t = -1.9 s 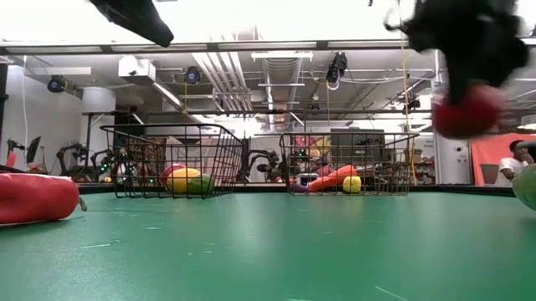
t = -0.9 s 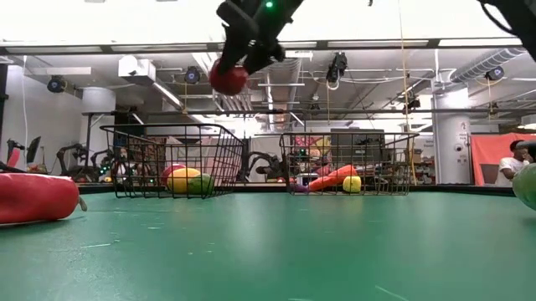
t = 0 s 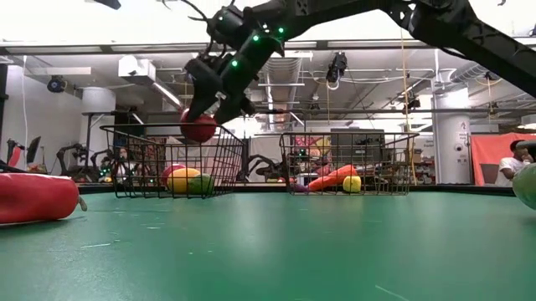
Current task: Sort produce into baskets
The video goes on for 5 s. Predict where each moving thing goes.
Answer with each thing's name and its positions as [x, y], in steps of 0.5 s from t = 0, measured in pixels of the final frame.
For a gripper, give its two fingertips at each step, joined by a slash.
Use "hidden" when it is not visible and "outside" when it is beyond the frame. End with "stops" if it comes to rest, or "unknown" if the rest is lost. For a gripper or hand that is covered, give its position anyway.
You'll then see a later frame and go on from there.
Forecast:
red pomegranate: [198, 125] [194, 171] [172, 178] [167, 178] stops
red chili pepper: [35, 198] [35, 198] [35, 198] [35, 198] [35, 198] [35, 198] [35, 198] [35, 198] [47, 190] [114, 78] [171, 3]
robot's left gripper: [118, 7]/outside [115, 10]/outside [111, 17]/[110, 0] [93, 39]/[92, 23] [64, 74]/[74, 53] [47, 129]/[60, 126] [36, 159]/[53, 162] [29, 194]/[43, 209] [48, 207]/[52, 214] [154, 88]/[159, 83] outside
robot's right gripper: [189, 118]/[207, 126] [188, 119]/[209, 130] [197, 85]/[215, 100] [253, 30]/[261, 54] [292, 17]/[296, 44] [297, 22]/[299, 48] [297, 22]/[298, 48] [298, 22]/[298, 48] [300, 27]/[300, 51] [301, 35]/[298, 58] [243, 8]/[249, 44]

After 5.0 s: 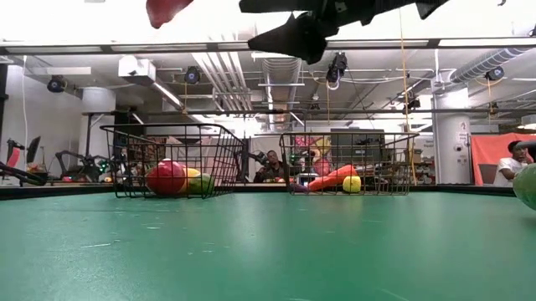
red chili pepper: [171, 3] [198, 5] [204, 2] [204, 2] [203, 3] [205, 6] [256, 31] [325, 79] [358, 126] [365, 159] [374, 183]
robot's left gripper: outside outside outside outside outside outside outside [187, 15]/outside [186, 20]/outside stops
robot's right gripper: [243, 8]/[249, 44] outside/[248, 40] outside/[211, 20] outside/[198, 14] outside/[195, 6] outside/[196, 3] [240, 39]/[245, 47] [331, 104]/[337, 105] [365, 138]/[372, 138] [368, 141]/[376, 140] [367, 139]/[377, 138]

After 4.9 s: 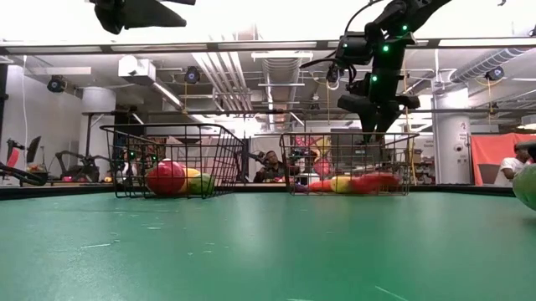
green cucumber: [527, 186] [527, 186] [527, 186] [527, 186] [527, 186] [527, 186] [527, 186] [525, 187] [523, 189] [521, 190] [459, 152]
robot's left gripper: [186, 21]/[194, 1] [187, 8]/outside [148, 25]/outside [145, 25]/outside [150, 25]/outside [151, 25]/outside [154, 25]/outside [156, 43]/[149, 12] [158, 47]/[152, 18] stops
robot's right gripper: [367, 141]/[377, 140] [354, 109]/[365, 110] [343, 77]/[351, 82] [383, 39]/[382, 57] [497, 44]/[466, 64] outside/[528, 124] outside/[523, 134] outside/[511, 169] outside/[499, 192] outside/[501, 192] outside/[493, 191]

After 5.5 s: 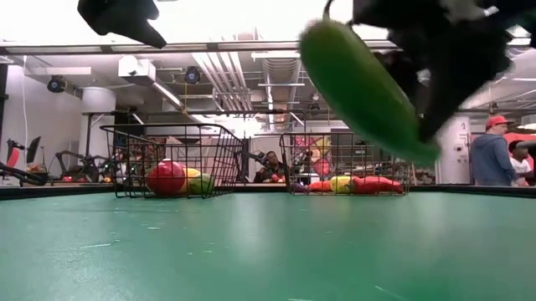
green cucumber: [365, 92] [296, 22] [288, 18] [310, 57] [333, 96] [346, 128] [348, 148] [344, 157] [336, 156] [332, 157] [335, 165]
robot's left gripper: [162, 43]/[156, 18] outside outside outside stops
robot's right gripper: [425, 141]/[399, 144] [297, 17]/[293, 29] [280, 7]/[282, 18] [276, 26]/[284, 33] [337, 93]/[342, 89] [366, 133]/[368, 130] [369, 151]/[367, 149] [360, 159]/[358, 156] [348, 160]/[348, 157] [351, 162]/[351, 159] [356, 166]/[356, 163]

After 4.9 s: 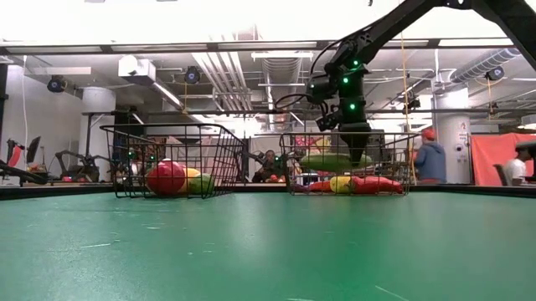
green cucumber: [336, 162] [330, 182] stops
dark red apple: hidden hidden hidden hidden hidden hidden hidden hidden [97, 34] [172, 55] [184, 119]
robot's left gripper: outside outside outside outside outside outside outside outside [138, 1]/[131, 3] [180, 49]/[177, 57] [186, 124]/[184, 121]
robot's right gripper: [356, 165]/[356, 163] [354, 166]/[355, 161] [339, 123]/[345, 124] [318, 71]/[322, 80] [318, 68]/[320, 79] [316, 68]/[319, 79] [317, 68]/[319, 79] [320, 75]/[322, 85] [319, 76]/[320, 87] [319, 72]/[319, 83] [318, 71]/[319, 83]

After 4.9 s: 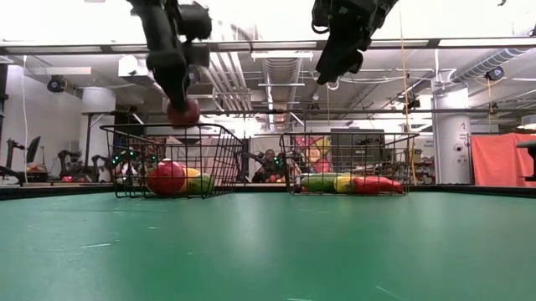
red pomegranate: [166, 178] [166, 178] [164, 178] [157, 177] [155, 178] stops
dark red apple: [183, 113] [188, 140] [193, 151] [197, 177] stops
robot's left gripper: [187, 113]/[184, 110] [192, 144]/[190, 142] [195, 146]/[193, 144] [199, 142]/[197, 136] [201, 99]/[198, 81] [209, 68]/[214, 42] [206, 39]/[212, 10] [205, 38]/[210, 9] [201, 44]/[206, 18] [199, 49]/[202, 24] [199, 49]/[202, 24]
robot's right gripper: [318, 71]/[319, 83] [318, 71]/[319, 84] [318, 71]/[319, 83] [318, 71]/[319, 83] [342, 44]/[341, 64] [459, 22]/[466, 55] outside outside outside outside outside

